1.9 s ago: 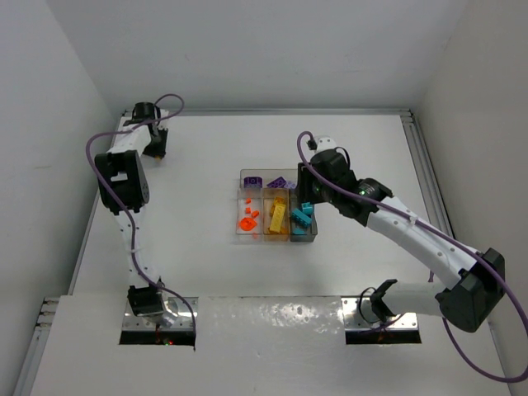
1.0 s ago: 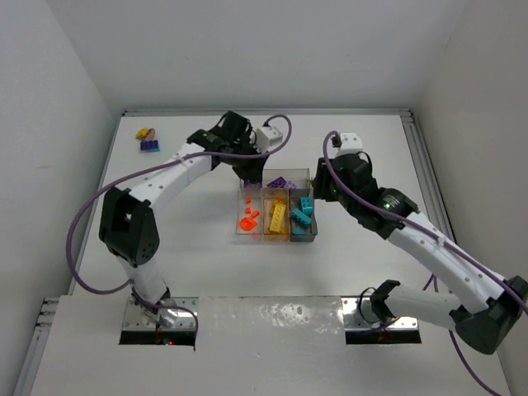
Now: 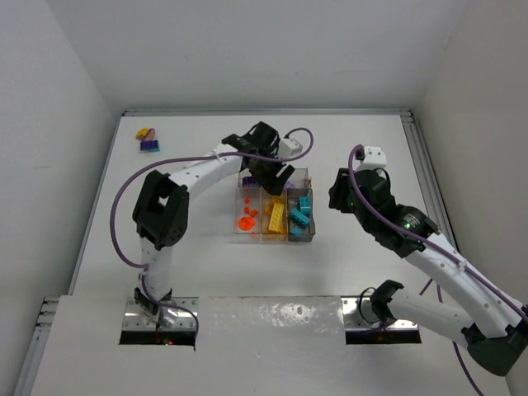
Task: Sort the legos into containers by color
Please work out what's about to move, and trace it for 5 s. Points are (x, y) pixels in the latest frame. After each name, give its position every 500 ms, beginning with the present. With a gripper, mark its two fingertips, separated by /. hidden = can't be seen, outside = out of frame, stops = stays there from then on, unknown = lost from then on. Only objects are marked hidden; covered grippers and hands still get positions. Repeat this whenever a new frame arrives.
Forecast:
dark purple rectangular lego: (148, 145) (148, 145) hidden hidden (148, 146) (143, 148) (139, 149) (139, 148) (142, 149) (148, 158) (147, 159)
robot's left gripper: (268, 182)/(278, 192) (146, 120)/(168, 118) (136, 150)/(161, 149) (135, 146)/(156, 144) (141, 144)/(153, 143) (143, 143)/(154, 143) (129, 134)/(146, 138) (112, 139)/(135, 146) (125, 140)/(141, 146) (136, 149)/(149, 155) (138, 152)/(150, 158)
robot's right gripper: (332, 188)/(345, 189) (325, 189)/(340, 190) (321, 192)/(335, 191) (320, 192)/(335, 191) (320, 191)/(335, 190) (320, 189)/(335, 188) (322, 189)/(336, 188) (321, 191)/(336, 190) (317, 192)/(332, 191) (314, 190)/(328, 188) (313, 190)/(328, 188)

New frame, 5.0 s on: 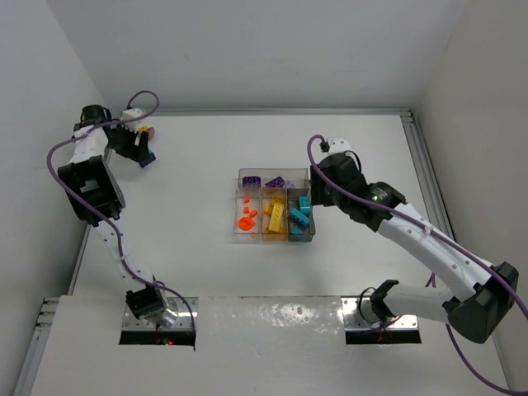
dark purple rectangular lego: (147, 159) (147, 159) (147, 159) (147, 159) (147, 159) (147, 157) (148, 155) (194, 145) (225, 189) (230, 197) (232, 197)
teal lego: (150, 153) (150, 153) (150, 153) (150, 153) (150, 153) hidden (151, 152) (193, 143) (227, 186) (231, 193) (232, 193)
robot's left gripper: (138, 151)/(150, 158) (132, 146)/(144, 153) (137, 152)/(147, 158) (140, 150)/(149, 156) (138, 147)/(147, 154) (140, 155)/(148, 160) (146, 160)/(147, 161) (183, 147)/(183, 148) (219, 190)/(218, 192) (225, 194)/(225, 196) (227, 196)/(227, 198)
robot's right gripper: (313, 190)/(328, 188) (313, 190)/(328, 188) (314, 189)/(329, 187) (314, 189)/(329, 187) (314, 190)/(329, 188) (314, 190)/(329, 188) (314, 188)/(329, 187) (297, 172)/(314, 171) (271, 167)/(289, 164) (236, 184)/(251, 180) (230, 188)/(241, 186)

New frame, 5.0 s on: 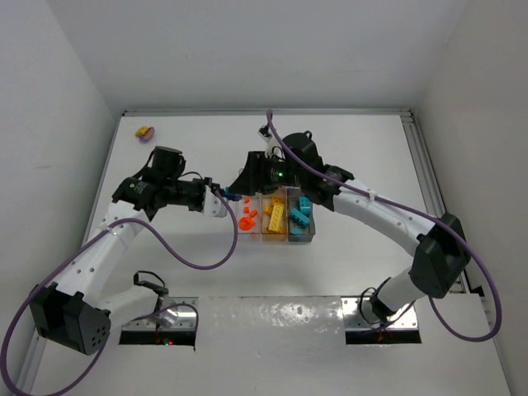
dark purple rectangular lego: (232, 197) (232, 197) (236, 191) (241, 180) (246, 170) (256, 172) (275, 179) stops
teal lego: (232, 193) (232, 193) (249, 199) (274, 207) (299, 215) (306, 227) stops
robot's left gripper: (227, 196)/(227, 198) (227, 195)/(227, 198) (223, 215)/(222, 217) (233, 202)/(234, 204) (242, 177)/(243, 179) (254, 174)/(254, 176) (257, 156)/(262, 177) (153, 90)/(181, 95) (129, 117)/(154, 118) (122, 126)/(144, 122) (121, 130)/(143, 122)
robot's right gripper: (230, 188)/(241, 186) (232, 187)/(236, 186) (282, 152)/(288, 153) (310, 206)/(317, 207) (300, 205)/(313, 207) (295, 194)/(315, 196) (296, 195)/(317, 197) (299, 196)/(310, 197) (296, 206)/(307, 207) (295, 203)/(306, 203) (291, 180)/(302, 181)

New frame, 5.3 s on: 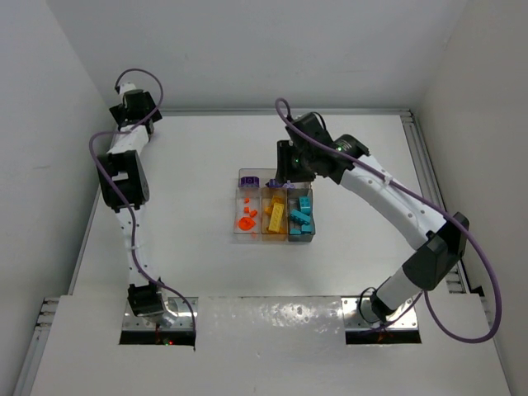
curved yellow lego: hidden hidden hidden hidden hidden hidden hidden hidden (214, 101) (222, 129) (242, 162)
rounded purple lego with orange print: hidden hidden hidden hidden (162, 123) (209, 136) hidden hidden (272, 181) hidden (295, 179)
robot's left gripper: (126, 125)/(148, 115) (130, 135)/(148, 123) (134, 134)/(144, 127) (138, 133)/(143, 130) (155, 113)/(161, 111) (221, 131)/(227, 131) (228, 133)/(235, 133) (230, 131)/(236, 130) (204, 88)/(211, 87) (212, 136)/(219, 136) (236, 157)/(242, 159)
robot's right gripper: (279, 177)/(290, 177) (280, 179)/(292, 178) (281, 180)/(293, 179) (281, 180)/(292, 179) (268, 176)/(281, 172) (235, 152)/(254, 146) (223, 147)/(239, 144) (224, 144)/(231, 143) (251, 175)/(258, 174) (288, 177)/(295, 178) (278, 170)/(295, 173)

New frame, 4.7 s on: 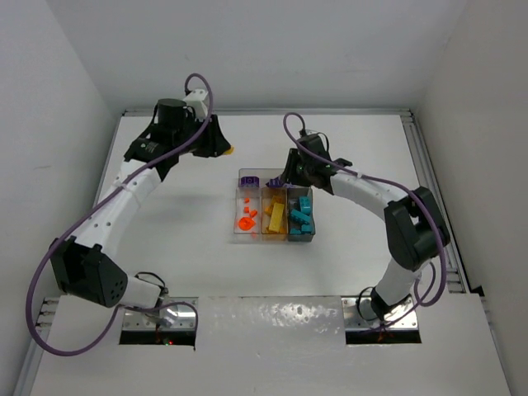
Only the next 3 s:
dark purple rectangular lego: (278, 181) (293, 183) stops
curved yellow lego: (227, 149) (253, 172) hidden (275, 212) stops
robot's left gripper: (221, 144)/(228, 145) (250, 165)/(256, 168) (270, 203)/(275, 207) (266, 195)/(280, 204) (251, 128)/(273, 135) (99, 159)/(125, 151) (105, 164)/(131, 155)
robot's right gripper: (285, 177)/(292, 178) (279, 170)/(301, 174) (315, 149)/(342, 154) (322, 165)/(349, 170) (348, 166)/(377, 175) (393, 174)/(420, 192) (404, 172)/(432, 191)

